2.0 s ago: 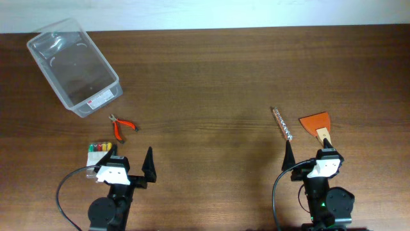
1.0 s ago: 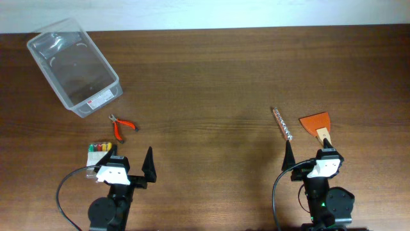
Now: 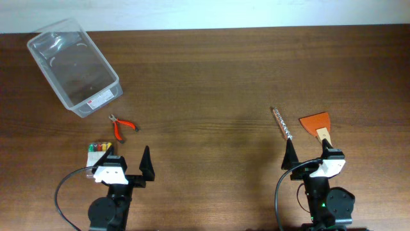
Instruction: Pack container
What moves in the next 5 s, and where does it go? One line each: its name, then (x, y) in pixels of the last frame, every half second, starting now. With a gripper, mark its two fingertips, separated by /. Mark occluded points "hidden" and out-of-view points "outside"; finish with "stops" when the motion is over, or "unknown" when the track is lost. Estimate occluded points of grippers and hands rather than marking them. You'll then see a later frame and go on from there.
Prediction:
clear plastic container: (75, 68) (75, 68) (75, 68) (75, 68) (75, 68) (75, 68) (75, 68) (80, 66) (93, 62) (95, 62) (98, 56)
robot's left gripper: (113, 147)/(146, 148) (88, 125)/(124, 115) (77, 99)/(110, 84) (77, 119)/(81, 89) (88, 121)/(86, 94) (87, 110)/(84, 92) (87, 111)/(85, 94) (90, 110)/(89, 100) (92, 105)/(92, 103) (93, 104)/(93, 104) (92, 96)/(92, 95)
robot's right gripper: (290, 140)/(322, 140) (295, 104)/(329, 105) (291, 74)/(327, 71) (290, 74)/(325, 69) (289, 78)/(324, 72) (289, 80)/(324, 75) stops

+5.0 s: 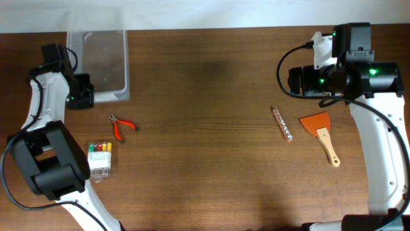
clear plastic container: (98, 56) (140, 56) (200, 94) (205, 113) (209, 128) (207, 132) stops
robot's left gripper: (92, 96)/(92, 95) (112, 83)/(112, 83) (147, 97)/(148, 97) (149, 117)/(150, 117) (158, 128)/(158, 128) (145, 132)/(164, 132) (121, 92)/(155, 91) (70, 134)/(104, 121) (88, 161)/(119, 151) (79, 160)/(110, 148) (81, 157)/(112, 149)
robot's right gripper: (289, 81)/(324, 76) (289, 81)/(324, 75) (289, 81)/(324, 75) (289, 81)/(324, 76) (289, 82)/(324, 76) (289, 82)/(324, 76) (295, 77)/(330, 73) (312, 82)/(351, 84) stops

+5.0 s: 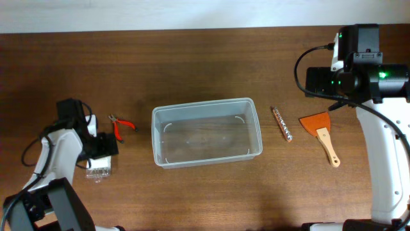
pack of colored screwdrivers: (99, 161) (99, 161) (100, 161) (103, 160) (103, 160) (104, 148) (134, 105) (198, 118) (195, 128) (206, 137) (206, 137)
robot's left gripper: (81, 157)/(112, 149) (86, 164)/(115, 157) (86, 161)/(115, 155) (94, 158)/(112, 153) (94, 158)/(112, 154) (88, 152)/(107, 148) (136, 90)/(154, 99) (200, 106)/(206, 123) (198, 112)/(206, 135) (190, 97)/(205, 123) (79, 103)/(113, 93)

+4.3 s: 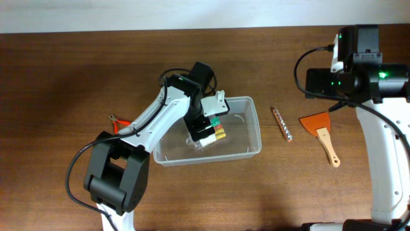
red-handled pliers: (122, 127) (122, 127) (122, 127) (122, 127) (122, 127) (122, 126) (122, 126) (122, 126) (120, 123) (144, 115) (181, 109)
robot's left gripper: (196, 111)/(206, 136) (115, 75)/(151, 82) (84, 135)/(113, 117) (101, 141)/(125, 123) (100, 148)/(124, 131) (101, 142)/(126, 127) (108, 138)/(125, 128) (115, 134)/(121, 131) (117, 133)/(118, 132) (118, 84)/(120, 83) (180, 99)/(181, 101)

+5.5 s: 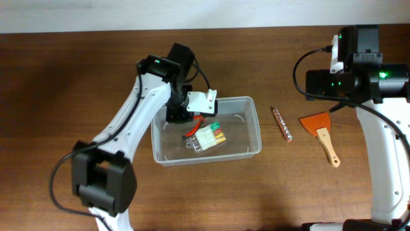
red-handled pliers: (192, 123) (185, 139) (177, 147) stops
orange rail of metal sockets: (282, 124) (282, 124) (282, 124) (282, 124) (282, 124) (282, 124) (282, 124) (283, 124) (285, 124) (287, 115) (264, 89)
robot's left gripper: (191, 117)/(191, 119) (186, 123)/(186, 132) (184, 108)/(186, 135) (121, 77)/(150, 97) (72, 86)/(109, 87) (71, 82)/(108, 84) stops
robot's right gripper: (312, 86)/(352, 85) (312, 86)/(352, 85) (312, 84)/(352, 83) (299, 84)/(334, 74) (282, 106)/(311, 100) (274, 125)/(300, 119) (272, 127)/(298, 122) (278, 125)/(291, 123) (282, 125)/(286, 124) (284, 122)/(285, 121) (267, 80)/(268, 79)

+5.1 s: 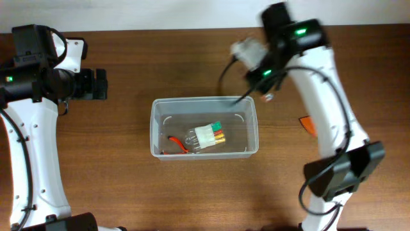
orange rail of metal sockets: (258, 83) (225, 119) (235, 119) (234, 123) (232, 127) stops
robot's right gripper: (248, 87)/(250, 86) (225, 120)/(226, 118) (234, 120)/(235, 116) (230, 124)/(230, 120) (230, 132)/(231, 123) (240, 79)/(262, 53) (350, 74)/(394, 76) (348, 134)/(390, 144) (316, 144)/(346, 140) (312, 151)/(338, 145) (314, 153)/(339, 148)

